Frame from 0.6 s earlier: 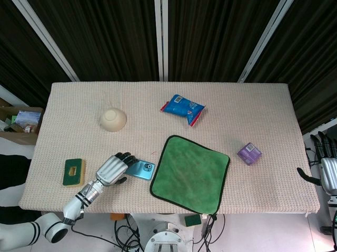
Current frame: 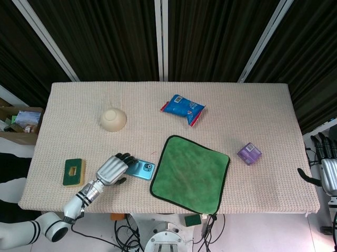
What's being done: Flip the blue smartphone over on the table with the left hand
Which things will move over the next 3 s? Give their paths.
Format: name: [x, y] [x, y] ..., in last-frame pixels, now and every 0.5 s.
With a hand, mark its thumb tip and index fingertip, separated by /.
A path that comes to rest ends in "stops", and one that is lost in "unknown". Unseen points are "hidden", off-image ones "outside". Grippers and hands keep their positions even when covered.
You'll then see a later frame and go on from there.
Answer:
blue smartphone: [136, 168] [136, 168] [137, 166] [137, 163] [137, 162] [138, 155] [138, 155]
left robot hand: [126, 179]/[138, 161] [127, 177]/[137, 160] [131, 172]/[140, 159] [134, 165]/[140, 159] [134, 162]/[143, 155] [133, 152]/[148, 136] [133, 145]/[150, 124]

